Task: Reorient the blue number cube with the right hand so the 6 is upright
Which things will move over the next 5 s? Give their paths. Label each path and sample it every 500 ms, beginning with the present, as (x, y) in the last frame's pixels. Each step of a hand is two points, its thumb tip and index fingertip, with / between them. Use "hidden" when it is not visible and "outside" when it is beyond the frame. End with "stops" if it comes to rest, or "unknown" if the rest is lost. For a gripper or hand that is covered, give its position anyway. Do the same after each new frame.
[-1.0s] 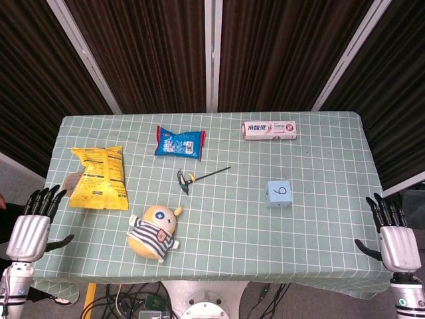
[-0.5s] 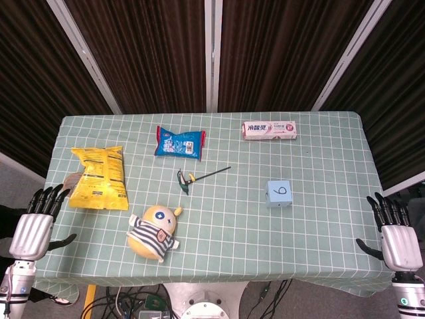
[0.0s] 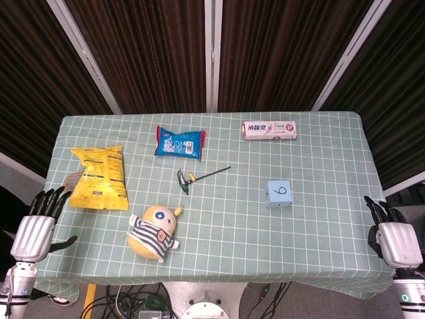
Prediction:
blue number cube: (279, 193) (279, 193) (278, 193) (275, 193) (265, 190) (257, 183) (253, 179) stops
left robot hand: (77, 237)/(71, 191) (79, 236)/(75, 191) (77, 236)/(72, 191) (75, 235)/(69, 191) (71, 236)/(64, 191) (66, 236)/(58, 191) (63, 236)/(53, 191) (60, 236)/(49, 191) stops
right robot hand: (372, 229)/(365, 197) (367, 227)/(353, 199) (336, 217)/(320, 195) (308, 222)/(292, 202) (285, 217)/(267, 200) (269, 204)/(251, 189) (259, 194)/(242, 179) (254, 194)/(238, 181) (251, 191)/(236, 178) (250, 188)/(235, 173) (254, 185)/(238, 170)

